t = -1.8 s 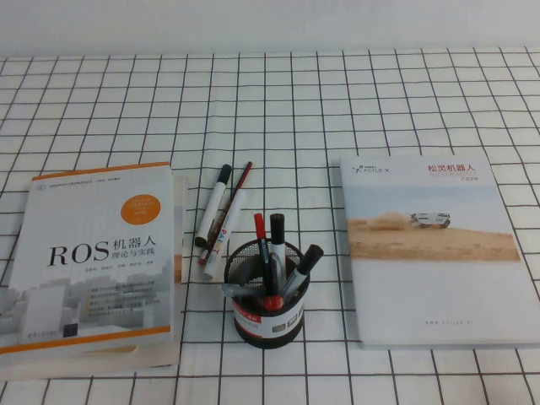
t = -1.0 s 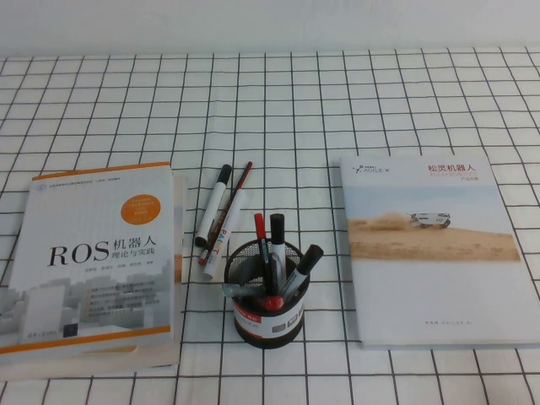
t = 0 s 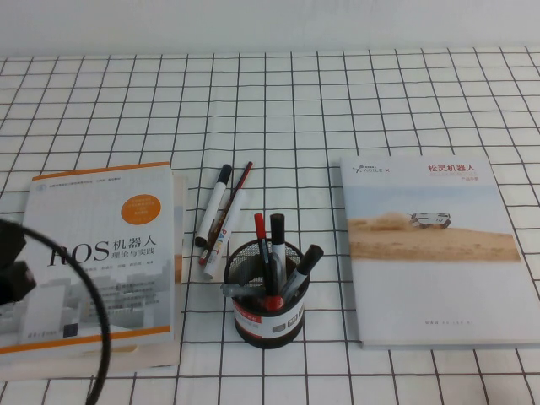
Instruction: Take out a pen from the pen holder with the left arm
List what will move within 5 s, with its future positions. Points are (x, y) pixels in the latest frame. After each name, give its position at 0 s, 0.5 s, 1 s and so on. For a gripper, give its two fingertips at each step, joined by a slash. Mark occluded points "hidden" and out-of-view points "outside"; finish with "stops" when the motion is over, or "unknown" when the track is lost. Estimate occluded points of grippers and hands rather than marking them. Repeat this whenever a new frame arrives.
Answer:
black robot gripper: (17, 226)/(23, 238) (119, 213)/(126, 223) (177, 207)/(184, 214) (170, 209)/(177, 216) (162, 211)/(169, 219) (167, 218)/(175, 225) (187, 231)/(196, 237) (190, 254)/(208, 263) (189, 266)/(227, 291) (187, 267)/(237, 298) (197, 261)/(245, 289)

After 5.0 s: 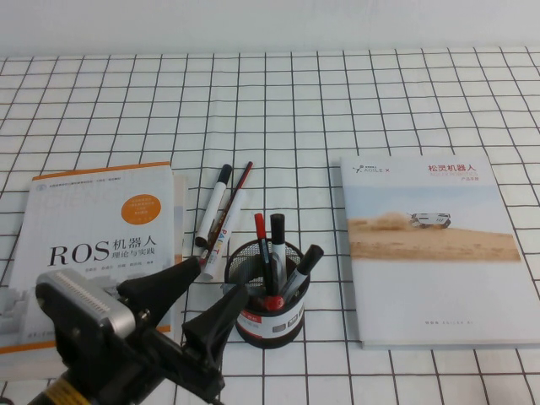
silver-grey pen: (251, 293) (251, 293) (251, 293) (251, 293) (249, 292) (240, 279) (224, 256) (209, 218) (194, 179) (209, 196) (224, 213)
black robot gripper: (197, 261)/(245, 289) (210, 262)/(256, 288) (221, 264)/(261, 286) (230, 267)/(255, 282) (232, 263)/(249, 273) (220, 246)/(236, 257) (193, 225)/(211, 237) (191, 181)/(208, 188) (189, 138)/(204, 139) (212, 151)/(228, 155) (235, 165)/(252, 170)

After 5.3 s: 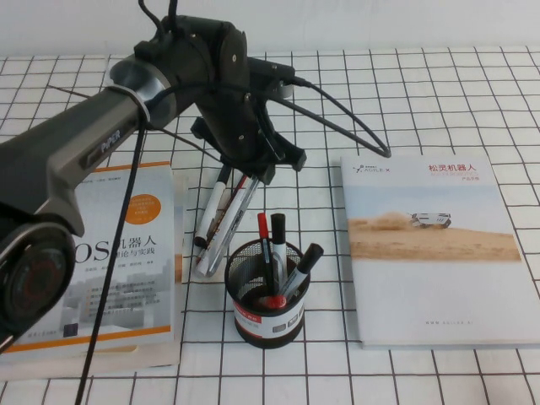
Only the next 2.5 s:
black robot gripper: (249, 174)/(267, 180) (262, 180)/(278, 185) (248, 127)/(262, 130) (143, 131)/(158, 127) (59, 219)/(69, 224) (24, 253)/(36, 257)

